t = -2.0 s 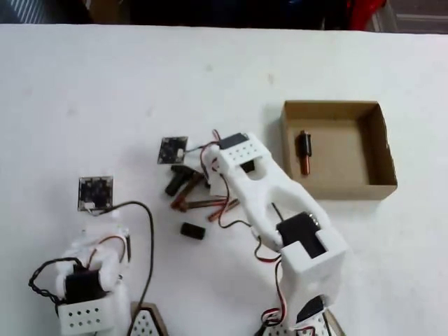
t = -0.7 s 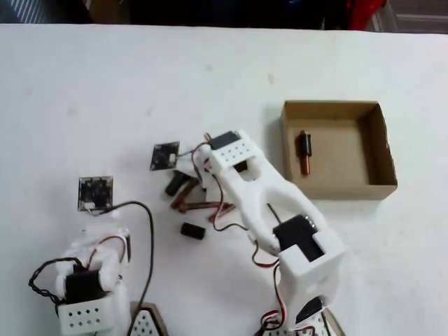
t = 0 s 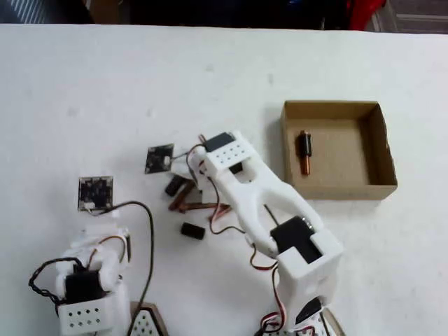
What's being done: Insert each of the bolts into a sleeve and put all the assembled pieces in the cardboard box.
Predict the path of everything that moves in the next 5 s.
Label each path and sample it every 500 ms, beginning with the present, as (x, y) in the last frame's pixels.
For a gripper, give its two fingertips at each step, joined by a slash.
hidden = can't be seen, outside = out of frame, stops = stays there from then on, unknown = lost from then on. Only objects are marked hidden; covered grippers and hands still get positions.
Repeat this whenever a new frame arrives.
black sleeve: hidden hidden hidden hidden hidden hidden hidden (265, 172) (262, 173) (262, 169) (265, 162)
right gripper: (216, 197)/(236, 176) (217, 195)/(236, 175) (217, 194)/(237, 173) (214, 189)/(233, 169) (215, 189)/(234, 169) (225, 186)/(245, 166) (239, 180)/(263, 162) (254, 179)/(277, 161) (260, 181)/(275, 166) (261, 177)/(271, 164) (263, 170)/(273, 157)

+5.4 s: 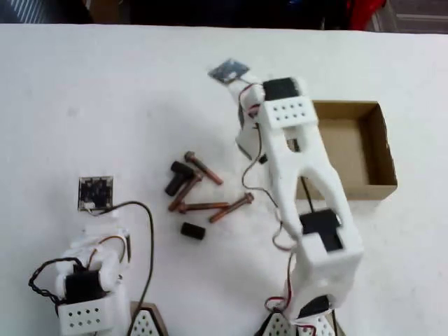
black sleeve: (267, 157) hidden hidden (277, 189) (281, 186) (277, 188) stops
left gripper: (97, 228)/(105, 228) (96, 227)/(104, 228) (99, 222)/(107, 225) (101, 219)/(109, 223) (101, 216)/(109, 220) (103, 208)/(111, 212) (103, 204)/(110, 208) (111, 196)/(118, 201) (138, 180)/(146, 185) (174, 161)/(182, 165) (180, 159)/(193, 159)
right gripper: (264, 164)/(275, 152) (277, 168)/(290, 159) (272, 182)/(286, 175) (269, 189)/(284, 183) (271, 186)/(287, 181) (268, 188)/(284, 183) (267, 189)/(283, 184) stops

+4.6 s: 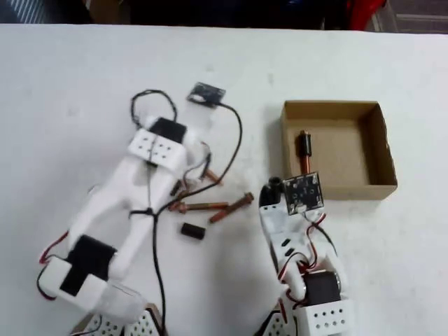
left gripper: (181, 158)/(189, 161) (179, 159)/(193, 158) (177, 160)/(198, 155) (177, 160)/(199, 155) (178, 161)/(198, 156) (178, 161)/(197, 156) (178, 159)/(197, 154) (179, 156)/(198, 152) (179, 156)/(207, 155) (180, 157)/(216, 158) (181, 158)/(221, 159)

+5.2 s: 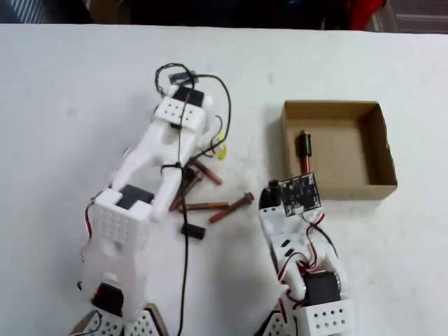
black sleeve: (274, 188) (274, 188) (274, 188) (274, 188) (274, 188) (274, 188) (274, 187) (254, 185) (232, 186) (214, 187) (215, 190)
copper-colored bolt: (204, 168) (204, 168) (199, 167) (195, 166) (193, 165) (197, 161) (193, 150) (177, 158) (172, 150) (170, 141) (168, 145)
copper-colored bolt: (186, 192) (186, 192) (181, 196) (177, 197) stops
black sleeve: (183, 169) (184, 170) (179, 170) hidden hidden hidden (173, 168) (173, 168) hidden hidden (173, 168)
left gripper: (181, 158)/(221, 159) (185, 161)/(226, 161) (186, 160)/(209, 156) (186, 158)/(199, 156) (187, 157)/(198, 157) (191, 153)/(202, 154) (189, 140)/(199, 142) (172, 144)/(183, 146) (166, 137)/(178, 140) (161, 129)/(175, 132) (158, 131)/(173, 134)
right gripper: (265, 188)/(281, 183) (265, 188)/(281, 183) (265, 188)/(281, 183) (265, 188)/(281, 183) (265, 188)/(281, 183) (265, 188)/(281, 183) (265, 187)/(281, 182) (244, 184)/(258, 178) (222, 183)/(235, 175) (204, 184)/(216, 175) (204, 188)/(216, 179)

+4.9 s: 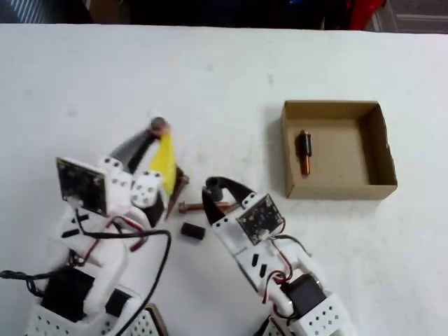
copper-colored bolt: (163, 143) (190, 153) (210, 159) (207, 155) (207, 157) (207, 159) (208, 165) (208, 169) (208, 173) (211, 176) (216, 179)
left gripper: (153, 129)/(168, 132) (180, 140)/(195, 145) (200, 147)/(214, 152) (195, 141)/(211, 144) (195, 142)/(211, 144) (195, 144)/(211, 146) (197, 151)/(212, 153) (198, 156)/(213, 158) (198, 161)/(213, 162) (201, 163)/(217, 166) (206, 165)/(223, 169)
right gripper: (204, 188)/(216, 178) (204, 188)/(217, 179) (204, 188)/(217, 179) (205, 187)/(217, 179) (205, 187)/(218, 178) (205, 187)/(218, 178) (205, 188)/(217, 178) (205, 189)/(217, 179) (204, 190)/(217, 180) (206, 187)/(220, 177) (209, 182)/(224, 172)

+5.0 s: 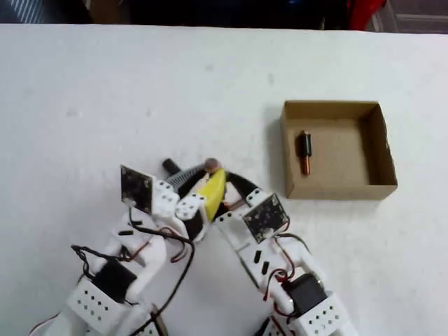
black sleeve: (219, 186) (219, 186) (219, 186) (231, 182) (282, 167) (307, 174) hidden hidden (322, 145) (316, 153) (316, 149)
copper-colored bolt: (216, 179) (218, 185) (218, 185) (230, 181) (281, 168) (306, 173) (316, 161) (329, 155) (323, 152) (318, 158) (318, 156)
assembled bolt and sleeve: (305, 152) (305, 152) (305, 152) (305, 152) (305, 152) (305, 152) (305, 152) (305, 152) (304, 152) (297, 152) (294, 153)
left gripper: (206, 165)/(223, 169) (203, 159)/(243, 172) (187, 151)/(236, 164) (141, 156)/(194, 158) (129, 192)/(178, 196) (109, 195)/(130, 193) (103, 203)/(116, 201) (102, 207)/(113, 205) stops
right gripper: (209, 182)/(224, 172) (209, 182)/(224, 171) (209, 182)/(224, 171) (221, 178)/(236, 168) (272, 162)/(290, 158) (296, 171)/(314, 168) (307, 160)/(325, 157) (321, 146)/(337, 145) (314, 145)/(332, 144) (310, 148)/(335, 146) (323, 117)/(350, 118)

